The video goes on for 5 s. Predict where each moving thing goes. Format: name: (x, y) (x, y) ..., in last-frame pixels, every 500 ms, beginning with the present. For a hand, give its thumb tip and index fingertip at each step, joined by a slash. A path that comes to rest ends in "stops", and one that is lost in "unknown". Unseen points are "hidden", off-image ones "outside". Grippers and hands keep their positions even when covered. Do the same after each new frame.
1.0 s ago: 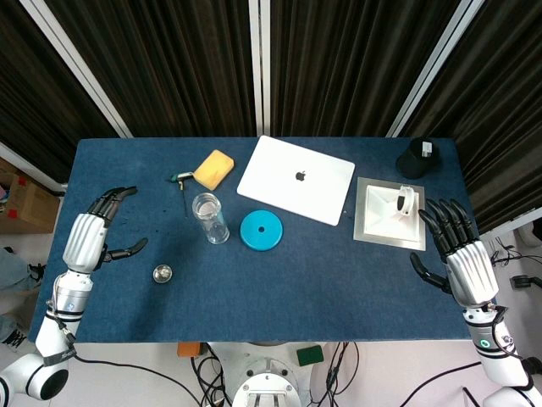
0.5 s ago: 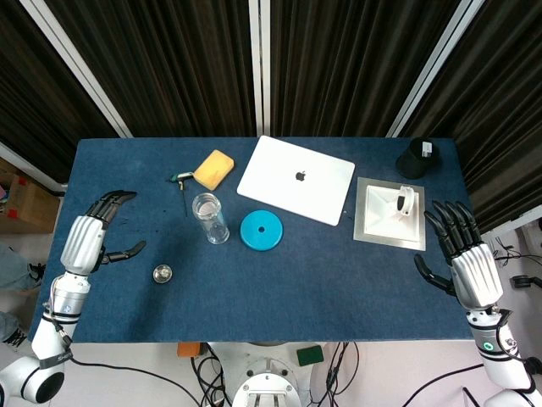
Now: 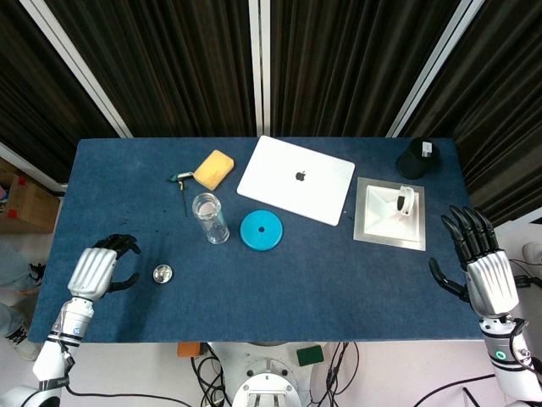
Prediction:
small round metal strainer: (163, 274) (163, 274) (163, 274) (163, 274) (163, 274) (163, 273) (159, 269) (145, 248) (149, 217) (176, 204) (192, 203)
left robot hand: (138, 275)/(140, 252) (156, 278)/(158, 265) (159, 275)/(158, 266) (161, 273)/(160, 267) (162, 273)/(160, 267) (161, 273)/(160, 267) (157, 269)/(157, 264) (142, 248)/(143, 243) (145, 217)/(146, 212) (173, 203)/(174, 198) (190, 202)/(192, 197)

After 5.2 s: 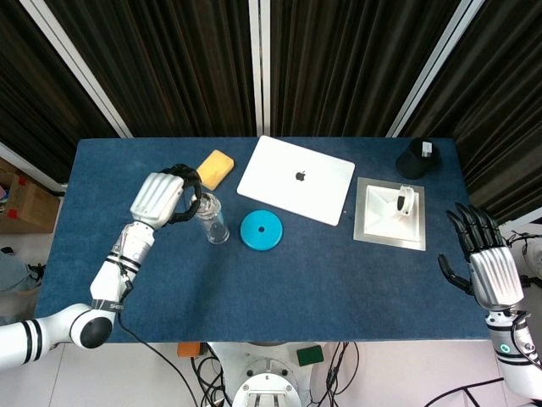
left robot hand: (197, 202)/(199, 197) (200, 201)/(201, 196) (201, 201)/(202, 196) (203, 201)/(204, 197) (203, 203)/(205, 198) (203, 203)/(213, 176) (195, 204)/(198, 177) (206, 228)/(204, 197) (212, 234)/(207, 210) (217, 234)/(210, 212) (221, 235)/(212, 212)

